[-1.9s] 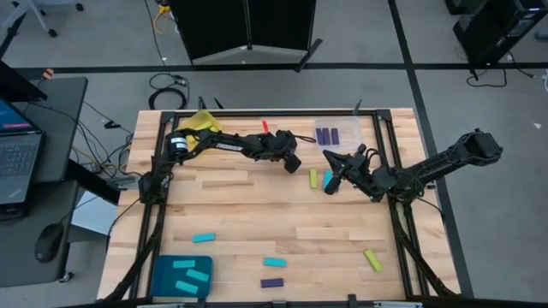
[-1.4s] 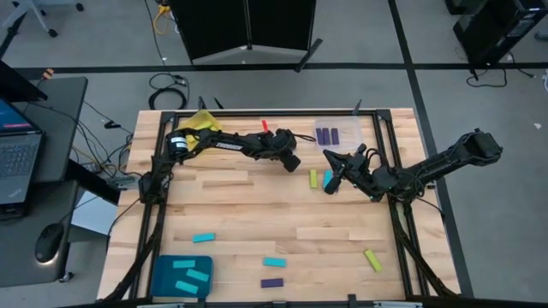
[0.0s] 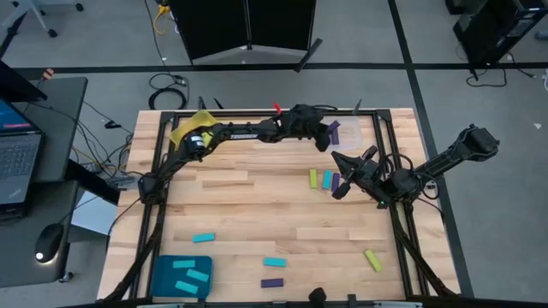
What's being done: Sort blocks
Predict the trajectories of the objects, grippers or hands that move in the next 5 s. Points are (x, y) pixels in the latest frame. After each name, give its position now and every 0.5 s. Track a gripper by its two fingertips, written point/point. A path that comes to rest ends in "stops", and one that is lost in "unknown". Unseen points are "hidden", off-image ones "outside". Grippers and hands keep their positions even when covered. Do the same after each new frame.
purple block: (330, 128) (329, 134) (328, 139) stops
robot's left gripper: (329, 128)/(332, 131) (328, 126)/(335, 137) (322, 106)/(328, 114) (292, 107)/(292, 107) (240, 173)/(241, 174) (240, 197)/(240, 198) (244, 197)/(244, 197) (240, 187)/(240, 188) (237, 181)/(237, 182) stops
robot's right gripper: (332, 153)/(333, 152) (332, 153)/(332, 153) (330, 160)/(330, 160) (317, 172)/(317, 171) (309, 174)/(309, 173) (299, 191)/(299, 191) (307, 180)/(311, 177) (306, 180)/(316, 174) (307, 183)/(318, 177) (306, 180)/(318, 175) (306, 182)/(313, 179)

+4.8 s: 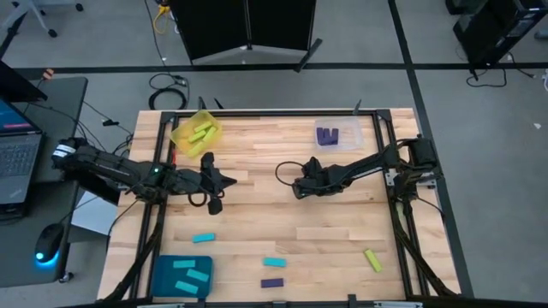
yellow block: hidden hidden (259, 162) (212, 141) (205, 122) (208, 119) (211, 116) (211, 117) (207, 124) (205, 129) (205, 130)
robot's left gripper: (237, 181)/(237, 182) (235, 175)/(235, 175) (226, 163)/(226, 163) (217, 150)/(217, 151) (212, 147)/(212, 148) stops
robot's right gripper: (305, 182)/(316, 177) (306, 181)/(311, 179) (255, 162)/(259, 158) (204, 148)/(207, 143) (203, 123)/(206, 120) (206, 111)/(209, 109) (208, 114)/(211, 112) (209, 115)/(212, 113) (205, 121)/(209, 116) (202, 124)/(206, 118) (194, 134)/(195, 133)

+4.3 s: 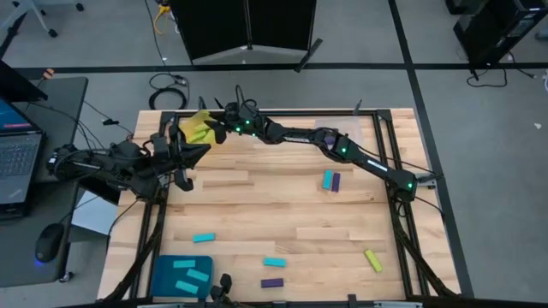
teal block: (274, 262) (274, 262) (274, 262) (274, 262) (274, 262) (274, 262) (274, 262) (274, 261) (275, 261) (276, 258) (268, 248)
robot's left gripper: (210, 146)/(210, 146) (211, 146)/(211, 147) (212, 147)/(212, 148) (212, 149)/(212, 149) (244, 170)/(244, 171) (263, 211)/(262, 220) (271, 242)/(267, 258) (275, 253)/(272, 268) (272, 250)/(270, 263) (271, 252)/(270, 258) (266, 243)/(265, 250)
robot's right gripper: (205, 121)/(209, 116) (197, 129)/(198, 127) (192, 150)/(192, 150) (205, 158)/(206, 158) (285, 148)/(285, 148) (324, 149)/(325, 149) (325, 155)/(326, 155) (325, 163)/(325, 162) stops

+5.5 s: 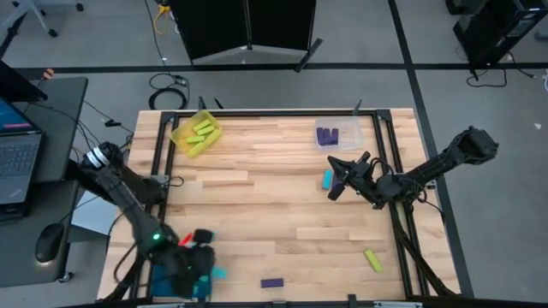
teal block: (214, 271) hidden hidden hidden (175, 275) stops
robot's left gripper: (213, 265)/(210, 272) (179, 270)/(178, 277) (181, 262)/(181, 281) (223, 230)/(223, 248) (251, 201)/(253, 218) (261, 189)/(263, 205) (249, 178)/(251, 193) (224, 182)/(227, 196) (214, 179)/(218, 193) (210, 171)/(214, 185) (211, 171)/(215, 185)
robot's right gripper: (328, 157)/(328, 157) (326, 155)/(327, 154) (325, 157)/(326, 156) (304, 179)/(304, 179) (302, 195)/(302, 194) (315, 189)/(317, 187) (285, 196)/(287, 188) (249, 208)/(249, 197) (220, 232)/(218, 221) (211, 246)/(207, 232) (209, 246)/(206, 231)

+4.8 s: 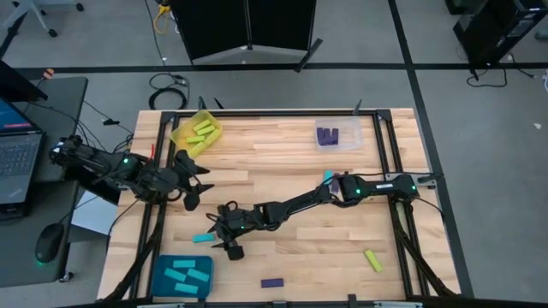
teal block: (203, 238) (203, 238) (203, 238) (203, 238) (203, 238) (203, 238) (203, 237) (202, 234) (196, 239) (194, 255) (196, 266)
robot's right gripper: (211, 247)/(208, 233) (210, 244)/(208, 230) (212, 242)/(210, 227) (214, 245)/(211, 231) (211, 246)/(208, 231) (209, 247)/(208, 232) (210, 241)/(209, 234) (207, 238)/(207, 231) (201, 239)/(200, 232) (201, 260)/(198, 252) (203, 268)/(200, 261)

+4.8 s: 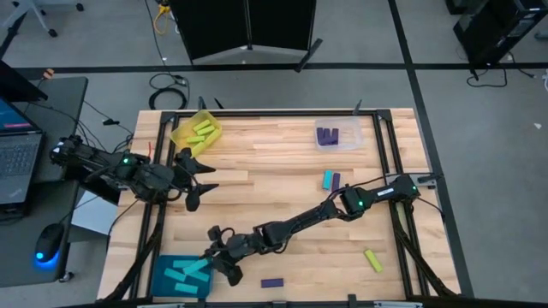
robot's left gripper: (216, 170)/(219, 185) (216, 170)/(219, 184) (216, 170)/(219, 184) (217, 170)/(220, 184) (217, 170)/(220, 185) (248, 214)/(246, 229) (264, 258)/(258, 274) (269, 271)/(264, 289) (277, 259)/(274, 279) (261, 233)/(263, 253) (282, 227)/(282, 247)
robot's right gripper: (202, 266)/(199, 259) (205, 272)/(199, 258) (198, 253)/(195, 242) (197, 243)/(197, 242) (217, 213)/(217, 213) (294, 179)/(295, 179) (319, 179)/(319, 178) (319, 185)/(319, 185) (302, 220)/(302, 220) (284, 254)/(284, 246) (314, 223)/(315, 217)

